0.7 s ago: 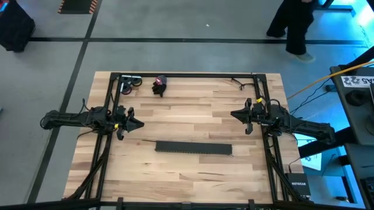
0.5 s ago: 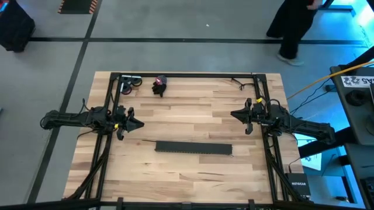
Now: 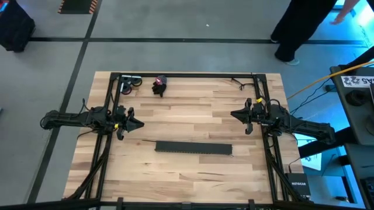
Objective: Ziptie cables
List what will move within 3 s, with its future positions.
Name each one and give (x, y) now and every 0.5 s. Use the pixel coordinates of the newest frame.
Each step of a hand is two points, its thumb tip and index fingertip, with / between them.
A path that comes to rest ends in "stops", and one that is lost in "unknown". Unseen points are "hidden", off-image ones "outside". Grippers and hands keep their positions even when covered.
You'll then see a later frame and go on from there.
human hand: (334, 20)/(331, 23) (346, 16)/(342, 21) outside outside outside (351, 4)/(349, 6) outside

